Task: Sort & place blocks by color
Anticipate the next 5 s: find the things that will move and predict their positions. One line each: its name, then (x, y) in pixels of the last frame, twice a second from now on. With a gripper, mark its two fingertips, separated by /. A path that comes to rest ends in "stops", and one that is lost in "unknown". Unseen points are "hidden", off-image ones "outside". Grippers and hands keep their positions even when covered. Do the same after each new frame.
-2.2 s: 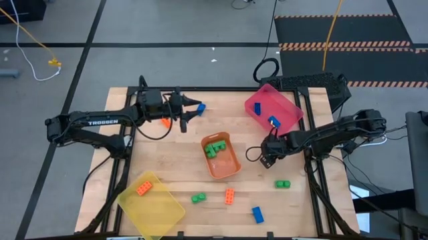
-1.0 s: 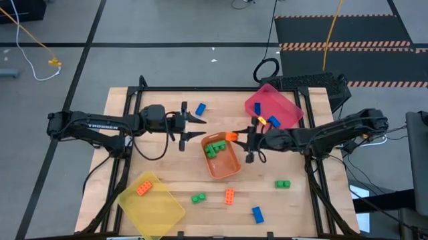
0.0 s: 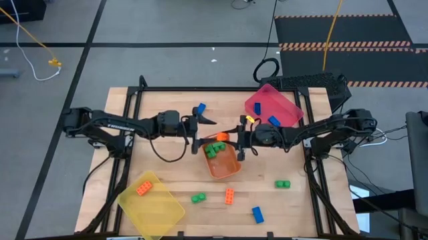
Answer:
orange block: (223, 137) (222, 138) (221, 135) (220, 136) (220, 136) (218, 136) (195, 139) (168, 169) hidden (161, 197) (161, 197)
robot's left gripper: (217, 125)/(217, 140) (218, 132)/(217, 148) (220, 128)/(221, 145) (226, 132)/(226, 148) (225, 132)/(226, 146) (224, 132)/(225, 139) (201, 131)/(203, 138) (169, 172)/(171, 177) (152, 191)/(156, 196) (153, 181)/(162, 193) (165, 137)/(174, 142)
robot's right gripper: (221, 140)/(222, 133) (220, 137)/(221, 130) (219, 138)/(220, 131) (220, 139)/(220, 133) (220, 139)/(220, 133) (220, 144)/(220, 133) (221, 135)/(224, 120) (224, 119)/(232, 105) (226, 114)/(234, 101) stops

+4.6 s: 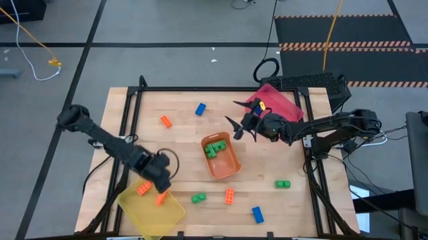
robot's left gripper: (156, 173)/(165, 185) (164, 132)/(173, 136) (160, 121)/(168, 122) (160, 120)/(169, 120) (162, 122)/(170, 122) (164, 120)/(172, 122) (159, 127)/(166, 131) (162, 123)/(171, 124) (163, 128)/(172, 128) stops
robot's right gripper: (226, 115)/(234, 101) (226, 114)/(234, 101) (229, 114)/(237, 100) (228, 118)/(236, 103) (228, 118)/(236, 103) (228, 121)/(235, 106) (229, 123)/(235, 109) (229, 125)/(235, 110) (231, 123)/(238, 108) stops

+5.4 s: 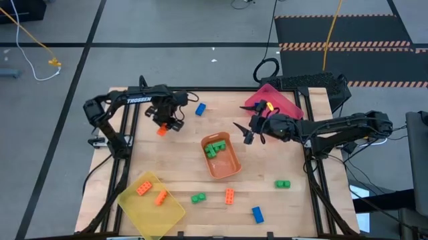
orange block: (163, 129) (168, 154) (144, 190) hidden hidden (150, 192) stops
robot's left gripper: (162, 127)/(167, 130) (170, 149)/(174, 153) (153, 180)/(158, 185) (145, 192)/(150, 196) (142, 186)/(154, 197) (167, 154)/(175, 164) (191, 162)/(194, 173) (196, 185)/(197, 196) (194, 190)/(196, 201) (193, 187)/(196, 198) (197, 181)/(199, 188)
robot's right gripper: (234, 122)/(240, 107) (237, 119)/(243, 105) (236, 121)/(243, 107) (236, 121)/(242, 107) (236, 121)/(242, 107) (237, 128)/(243, 114) (240, 136)/(245, 122) (242, 139)/(247, 125) stops

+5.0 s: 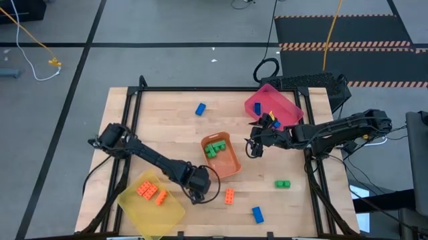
robot's left gripper: (197, 181)/(199, 188) (197, 180)/(198, 186) (208, 154)/(209, 160) (220, 142)/(221, 147) (221, 144)/(223, 156) (228, 137)/(230, 150) (243, 130)/(244, 141) (231, 121)/(233, 130) (222, 113)/(223, 123) stops
robot's right gripper: (244, 138)/(249, 124) (245, 135)/(250, 121) (248, 128)/(255, 114) (255, 124)/(263, 111) (259, 129)/(266, 116) (258, 143)/(262, 129) (258, 144)/(260, 129) (271, 160)/(272, 146) (281, 181)/(282, 166) (285, 184)/(287, 170) (282, 187)/(284, 173)

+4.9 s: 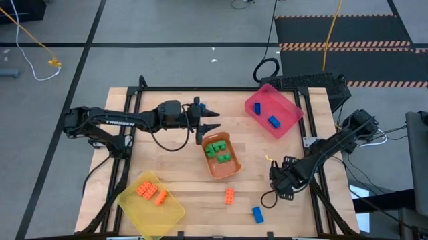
green block: hidden hidden hidden (240, 155) (227, 160) (226, 167) (224, 171) stops
blue block: (257, 215) (257, 215) (257, 215) (257, 215) (257, 215) (257, 215) (257, 215) (257, 215) (258, 215) (259, 214) (261, 202)
robot's left gripper: (220, 115)/(221, 125) (220, 117)/(221, 126) (220, 117)/(221, 126) (218, 117)/(219, 127) (214, 119)/(215, 128) (213, 120)/(215, 129) (213, 120)/(214, 129) (214, 115)/(216, 125) (214, 128)/(215, 137) (214, 141)/(213, 151) (213, 144)/(212, 153)
robot's right gripper: (282, 187)/(284, 173) (282, 185)/(283, 175) (273, 177)/(273, 171) (240, 159)/(239, 153) (230, 163)/(229, 157) (227, 166)/(226, 153) (252, 175)/(251, 161) (255, 201)/(257, 188) (254, 219)/(263, 212) (259, 214)/(269, 206) (263, 199)/(272, 190)

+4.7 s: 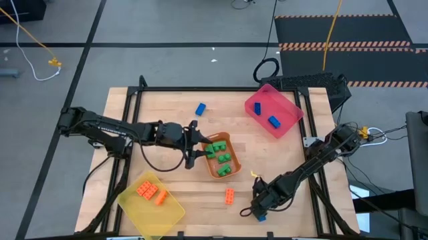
blue block: (259, 214) (262, 197) (263, 197) hidden hidden hidden hidden hidden (270, 125) stops
robot's left gripper: (213, 143)/(212, 153) (212, 144)/(212, 154) (210, 146)/(209, 155) (209, 146)/(209, 156) (208, 148)/(208, 157) (207, 149)/(207, 159) (208, 147)/(208, 156) (211, 137)/(212, 146) (210, 121)/(212, 129) (208, 109)/(211, 117) (207, 106)/(210, 114)
robot's right gripper: (261, 210)/(271, 202) (266, 182)/(275, 172) (253, 193)/(261, 183) (258, 198)/(265, 188) (263, 194)/(270, 184) (269, 187)/(271, 183) (267, 164)/(269, 159) (275, 126)/(278, 122) (274, 113)/(278, 109) stops

